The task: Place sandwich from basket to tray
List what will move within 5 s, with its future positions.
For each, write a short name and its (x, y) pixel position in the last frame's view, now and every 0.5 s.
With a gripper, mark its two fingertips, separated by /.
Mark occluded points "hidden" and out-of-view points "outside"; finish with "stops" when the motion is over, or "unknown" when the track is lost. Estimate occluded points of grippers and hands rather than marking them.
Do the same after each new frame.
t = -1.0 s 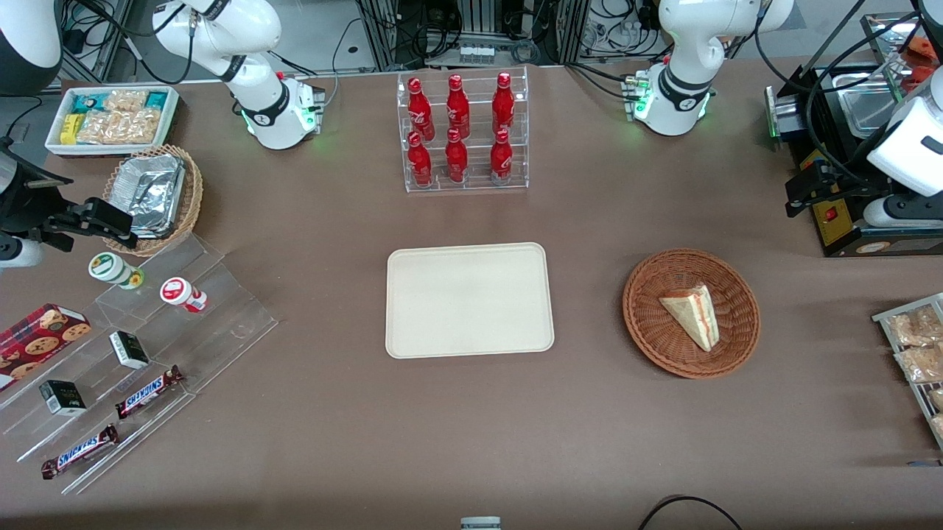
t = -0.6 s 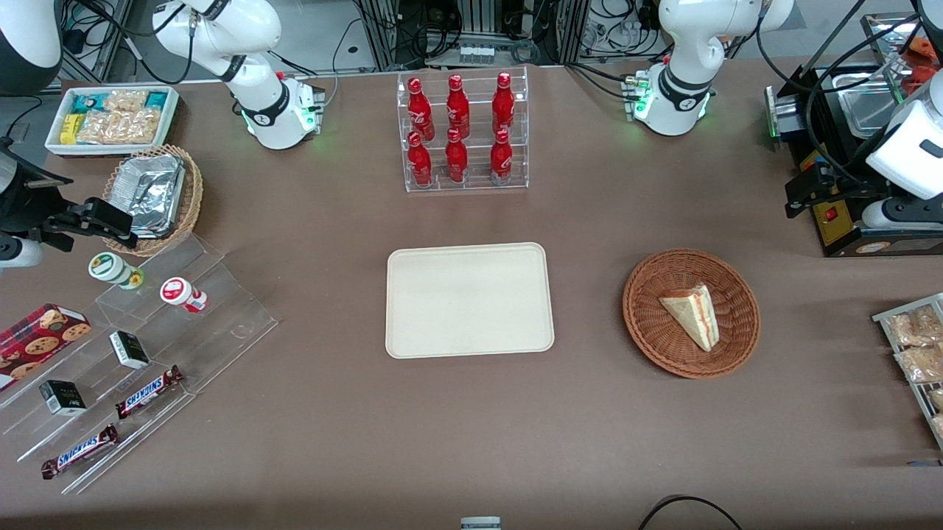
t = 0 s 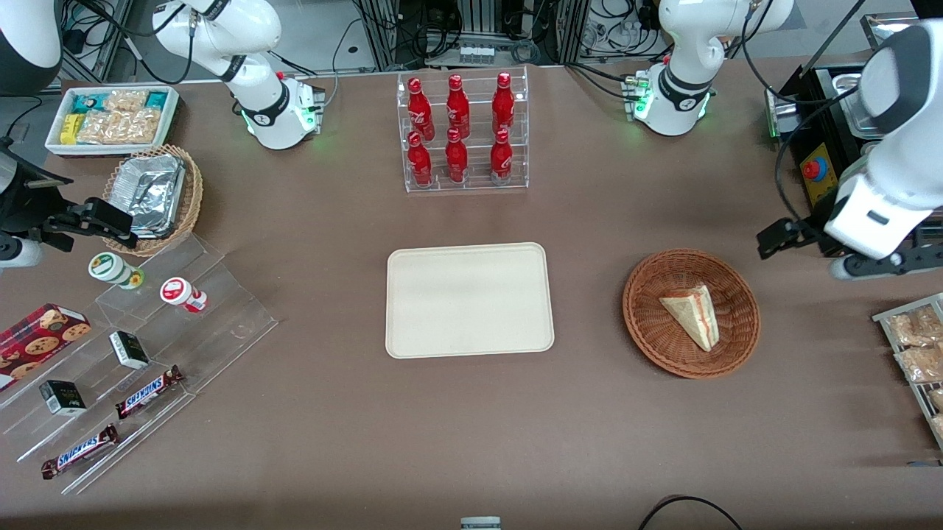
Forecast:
triangular sandwich: (693, 315) (693, 315) (693, 315) (693, 315) (693, 315) (693, 318) (687, 317) (664, 315) (585, 311) (506, 307) (478, 303)
gripper: (764, 253)/(819, 246) (729, 294)/(770, 278) (697, 305)/(732, 287) (685, 308)/(720, 292) (678, 310)/(711, 294) (684, 309)/(698, 302) (702, 303)/(712, 298) (652, 296)/(665, 293) (558, 286)/(571, 285) (497, 285)/(509, 286) (470, 285)/(481, 286)

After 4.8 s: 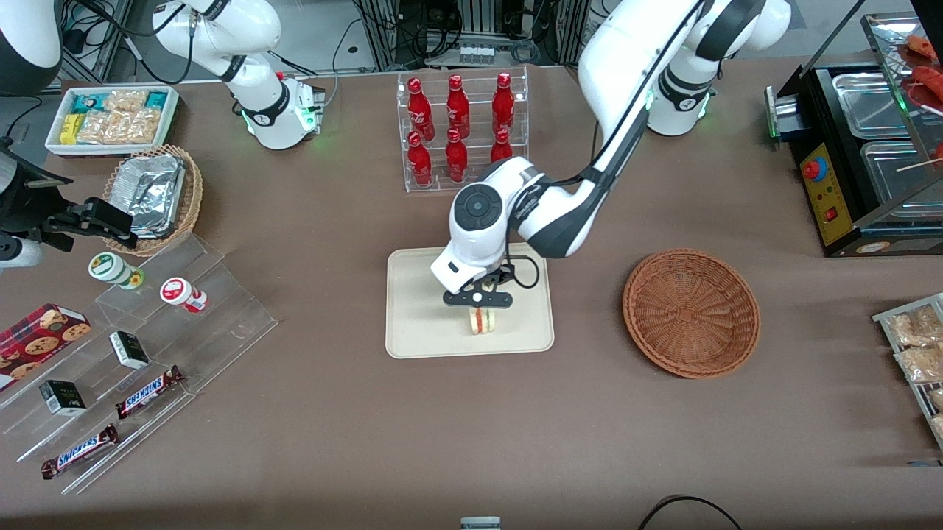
gripper: (475, 285)/(487, 286) (468, 283)/(479, 283) (454, 281)/(490, 283) (461, 293)/(504, 292) (532, 309)/(581, 300) (626, 303)/(679, 298) (711, 277)/(768, 278) (772, 254)/(830, 256) (778, 239)/(837, 241) (769, 239)/(829, 239) (780, 226)/(840, 227)

